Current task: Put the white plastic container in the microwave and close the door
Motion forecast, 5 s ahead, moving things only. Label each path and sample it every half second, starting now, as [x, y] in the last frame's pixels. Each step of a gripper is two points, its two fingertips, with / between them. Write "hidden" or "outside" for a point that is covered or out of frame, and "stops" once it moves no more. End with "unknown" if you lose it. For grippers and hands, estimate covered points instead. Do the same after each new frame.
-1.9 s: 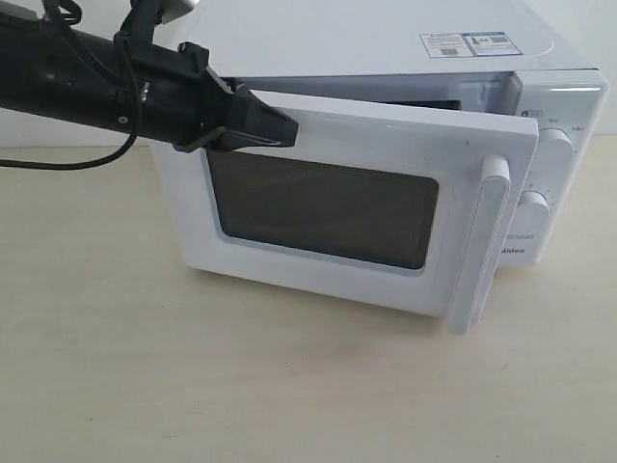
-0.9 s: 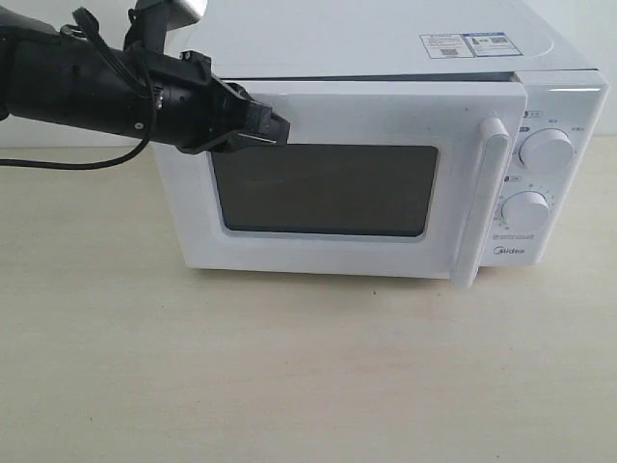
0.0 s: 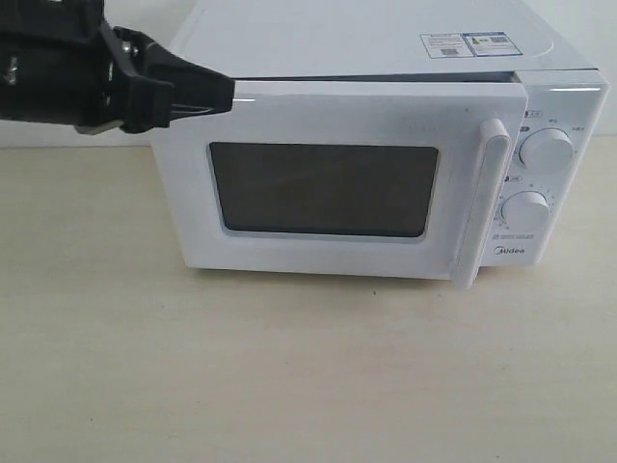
robot's left gripper: [237, 92]/[240, 93] [148, 71]/[151, 72] [124, 73]/[128, 75] [121, 70]/[125, 72] [141, 92]/[145, 94] [193, 124]/[196, 125] [193, 124]/[196, 125] [194, 124]/[197, 126] stops
robot's right gripper: outside outside outside outside outside outside outside outside outside [415, 132]/[415, 132] [438, 117]/[438, 116]

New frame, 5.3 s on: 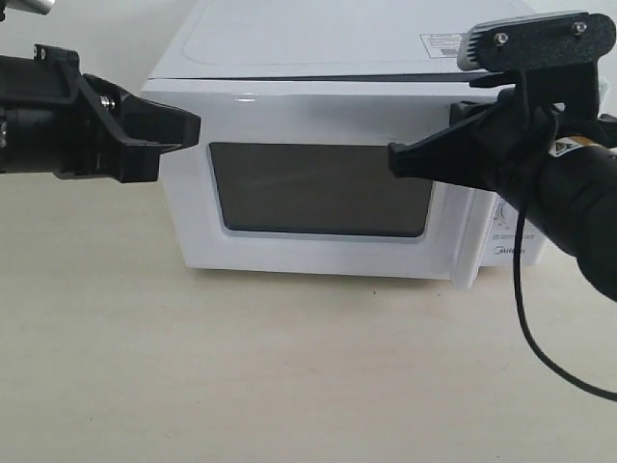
robot's right gripper: [457, 111]/[457, 111] [456, 99]/[456, 99] [431, 117]/[432, 117] [484, 95]/[485, 95] [550, 117]/[551, 117] [561, 107]/[561, 107] outside outside outside outside outside

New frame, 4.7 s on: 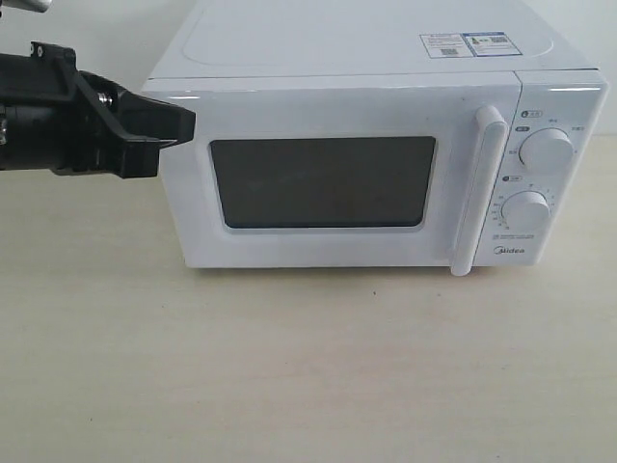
robot's left gripper: [195, 125]/[198, 126] [195, 125]/[198, 126] [195, 125]/[198, 126] [195, 125]/[198, 126] outside outside outside outside outside outside outside

